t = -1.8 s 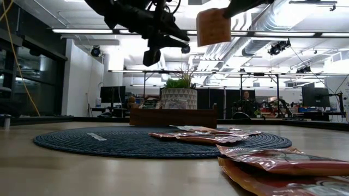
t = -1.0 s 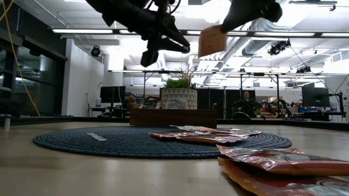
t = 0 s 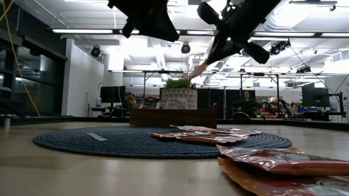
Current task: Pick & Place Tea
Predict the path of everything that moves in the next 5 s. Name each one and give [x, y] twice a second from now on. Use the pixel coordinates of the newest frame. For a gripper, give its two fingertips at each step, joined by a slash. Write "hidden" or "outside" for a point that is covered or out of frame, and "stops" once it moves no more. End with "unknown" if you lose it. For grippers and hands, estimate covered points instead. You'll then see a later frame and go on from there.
white and orange tea packet: [199, 69] [192, 67] [187, 65] [185, 65] [184, 64] [183, 61] [183, 61] [182, 62] [183, 60] [191, 46] [191, 35]
robot's left gripper: [175, 39]/[178, 38] [174, 56]/[177, 56] [176, 59]/[185, 58] [181, 61]/[190, 63] [185, 59]/[193, 65] [178, 61]/[187, 67] [179, 62]/[182, 64] [180, 67]/[180, 67] [182, 64]/[182, 64] [188, 55]/[188, 55] [186, 39]/[186, 39]
robot's right gripper: [207, 63]/[207, 63] [198, 59]/[198, 59] [196, 59]/[196, 59] [194, 58]/[194, 58] [193, 57]/[193, 57] [188, 52]/[188, 52] [188, 52]/[188, 52] [186, 49]/[188, 51] [190, 28]/[194, 37] [206, 24]/[208, 30] [206, 27]/[209, 33]

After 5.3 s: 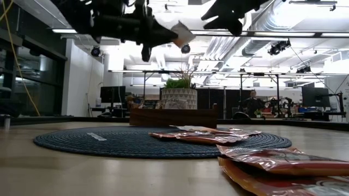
white and orange tea packet: [182, 35] [181, 24] [180, 22] [180, 24] [180, 28] [180, 33] [185, 50] [186, 67] [181, 81] [176, 94] [174, 99]
robot's left gripper: [178, 35]/[178, 35] [176, 23]/[176, 23] [174, 24]/[174, 24] [174, 27]/[174, 27] [174, 31]/[174, 31] [174, 39]/[174, 37] [166, 61]/[166, 56] [149, 69]/[149, 65] [137, 67]/[138, 63] [136, 64]/[136, 61] [136, 64]/[136, 61]
robot's right gripper: [201, 19]/[203, 27] [191, 10]/[192, 21] [188, 13]/[188, 24] [187, 17]/[187, 18] [188, 18]/[188, 18] [189, 29]/[189, 29] [194, 41]/[194, 41] [186, 57]/[186, 57] [175, 74]/[175, 74] [178, 88]/[178, 88] [180, 89]/[180, 89]

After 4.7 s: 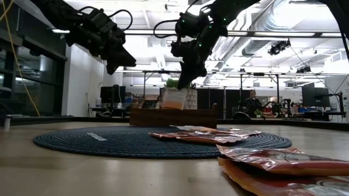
white and orange tea packet: [174, 99] [174, 100] [175, 100] [174, 101] [175, 112] stops
robot's left gripper: [136, 64]/[136, 61] [136, 64]/[136, 60] [136, 64]/[136, 61] [136, 64]/[136, 61] [136, 64]/[136, 61] [137, 62]/[137, 58] [142, 57]/[142, 52] [148, 65]/[148, 58] [167, 96]/[169, 91] [169, 120]/[172, 116] [173, 125]/[176, 122]
robot's right gripper: [179, 88]/[179, 88] [181, 89]/[181, 89] [178, 87]/[178, 87] [178, 89]/[178, 89] [176, 89]/[178, 90] [190, 63]/[192, 65] [199, 56]/[199, 57] [205, 80]/[205, 80] [203, 101]/[203, 101] [206, 120]/[206, 120] [212, 132]/[212, 132]

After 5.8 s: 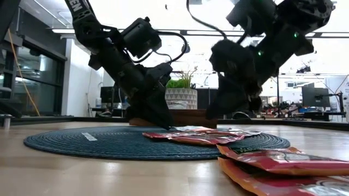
white and orange Tazo tea packet: [191, 129] [191, 129] [190, 129] [190, 128] [189, 128] [187, 128] [184, 129] stops
round blue woven placemat: [157, 143] [156, 143] [155, 143] [155, 143] [154, 143] [153, 144] [152, 145] [152, 145] [151, 145] [149, 147] [148, 149]
robot's left gripper: [170, 128]/[173, 125] [170, 128]/[173, 125] [172, 125]/[175, 121] [171, 118]/[175, 112] [168, 129]/[179, 115] [166, 131]/[179, 116] [166, 131]/[178, 116] [166, 131]/[178, 116] [166, 131]/[178, 116] [165, 131]/[176, 117] [168, 126]/[172, 122]
robot's right gripper: [205, 120]/[205, 120] [205, 131]/[205, 131] [207, 133]/[207, 133] [208, 134]/[208, 134] [206, 132]/[206, 132] [203, 130]/[203, 130] [196, 124]/[196, 124] [193, 122]/[193, 122] [200, 128]/[200, 128] [196, 125]/[196, 125] [196, 125]/[196, 125]

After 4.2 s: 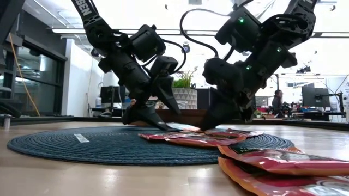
white and orange Tazo tea packet: [184, 128] [182, 128] [183, 127] [181, 117] [178, 91] [175, 85] [174, 85] [173, 85] [173, 84] [176, 92] [175, 87]
robot's left gripper: [165, 131]/[178, 116] [165, 130]/[174, 119] [170, 124]/[170, 124] [175, 105]/[175, 105] [170, 75]/[170, 75] [167, 72]/[167, 72] [167, 72]/[167, 72] [167, 72]/[167, 72] [167, 73]/[167, 73] [160, 80]/[161, 78] [147, 74]/[150, 72]
robot's right gripper: [200, 129]/[200, 129] [196, 125]/[196, 125] [196, 126]/[196, 126] [191, 91]/[191, 91] [191, 57]/[191, 57] [182, 48]/[183, 56] [174, 69]/[176, 78] [171, 69]/[173, 74] [172, 71]/[172, 71] [176, 81]/[176, 81] [175, 74]/[175, 74]

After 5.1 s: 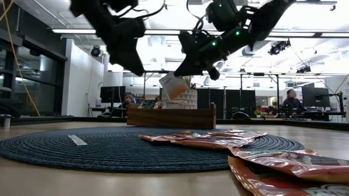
white and orange Tazo tea packet: [174, 85] [173, 93] [172, 102] [171, 109] [169, 107] [172, 104] [171, 106] [170, 107] [169, 109] [169, 109] [170, 105]
robot's left gripper: [142, 75]/[144, 72] [132, 80]/[134, 76] [135, 77]/[137, 74] stops
robot's right gripper: [175, 74]/[175, 74] [172, 92]/[172, 92] [173, 95]/[173, 95] [173, 103]/[173, 103] [172, 101]/[172, 101] [176, 93]/[177, 93] [175, 98]/[175, 98] [173, 98]/[173, 98] [173, 102]/[173, 102] [171, 100]/[172, 101] [167, 85]/[173, 89]

